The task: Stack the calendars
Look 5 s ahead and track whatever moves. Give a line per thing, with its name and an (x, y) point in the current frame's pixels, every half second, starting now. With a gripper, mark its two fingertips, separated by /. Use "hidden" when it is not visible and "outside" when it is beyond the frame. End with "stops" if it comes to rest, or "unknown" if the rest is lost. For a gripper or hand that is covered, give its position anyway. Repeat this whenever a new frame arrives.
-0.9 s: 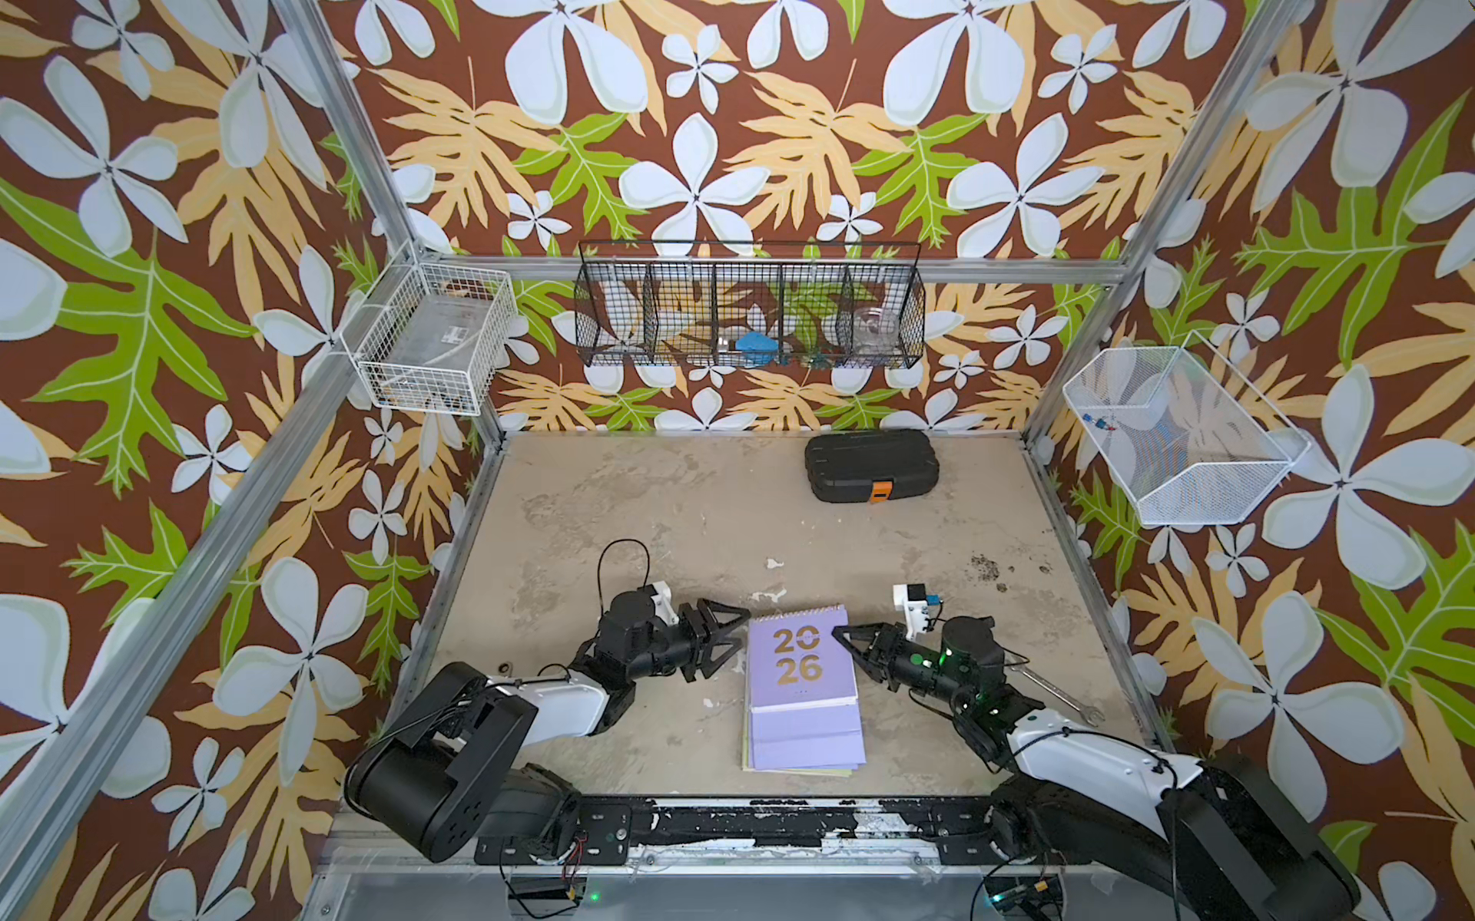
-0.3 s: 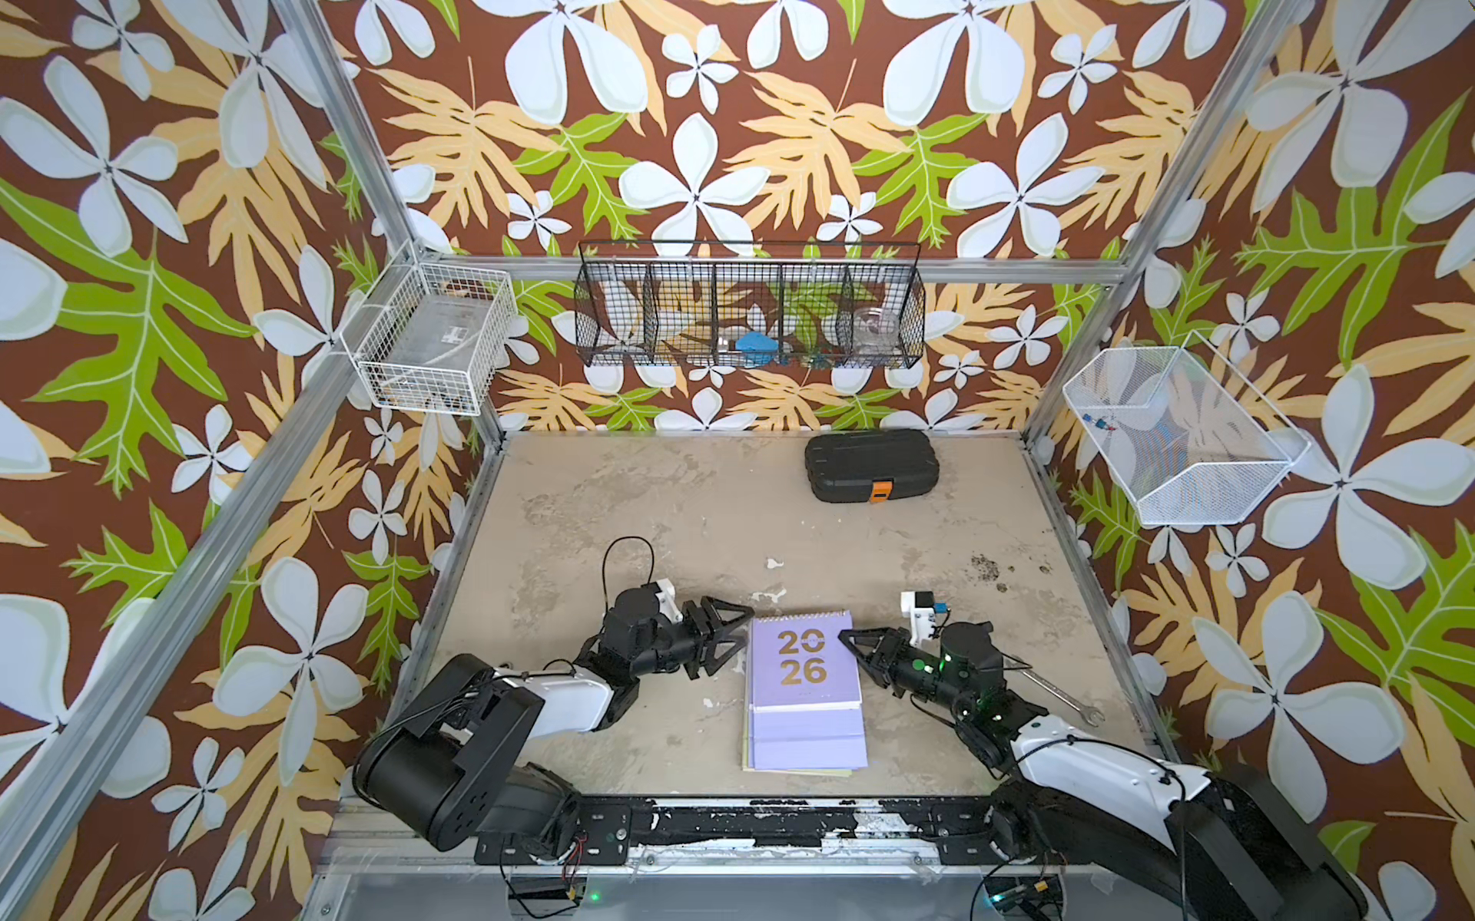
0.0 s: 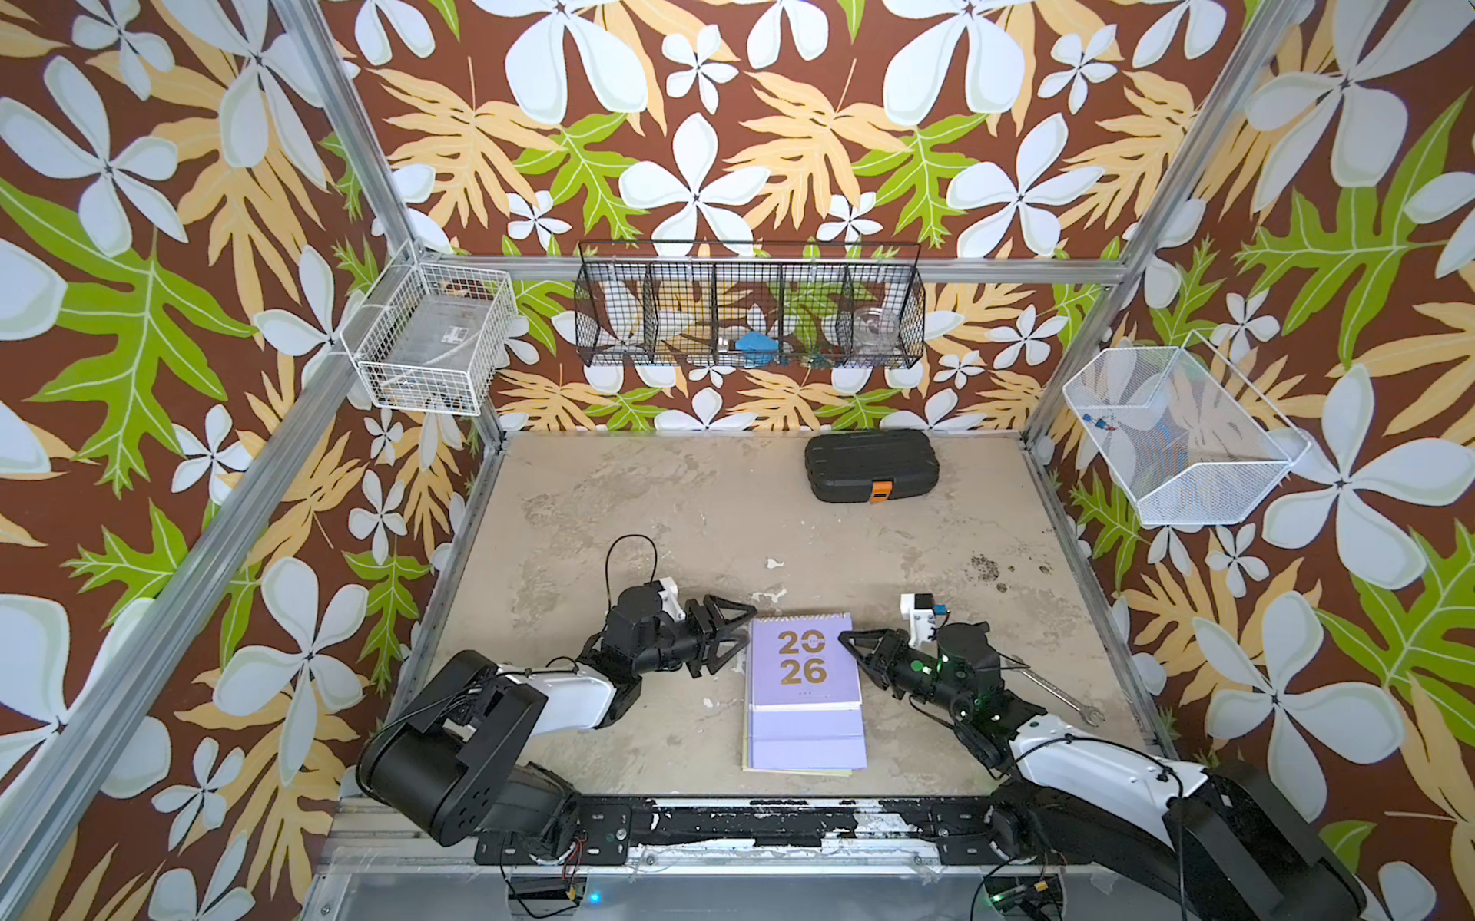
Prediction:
robot's left gripper: (747, 638)/(755, 611) (748, 639)/(756, 612) (748, 639)/(756, 612) (748, 639)/(756, 610) (741, 629)/(750, 599) (663, 579)/(686, 545) (581, 563)/(631, 547) (533, 577)/(596, 566) (554, 573)/(614, 567) (545, 568)/(605, 557) (543, 569)/(603, 558)
robot's right gripper: (841, 636)/(844, 643) (840, 637)/(846, 647) (839, 632)/(848, 646) (841, 628)/(856, 650) (844, 615)/(866, 640) (877, 581)/(912, 606) (941, 581)/(999, 599) (977, 577)/(1040, 599) (972, 571)/(1034, 589) (951, 558)/(1012, 568) (951, 558)/(1012, 568)

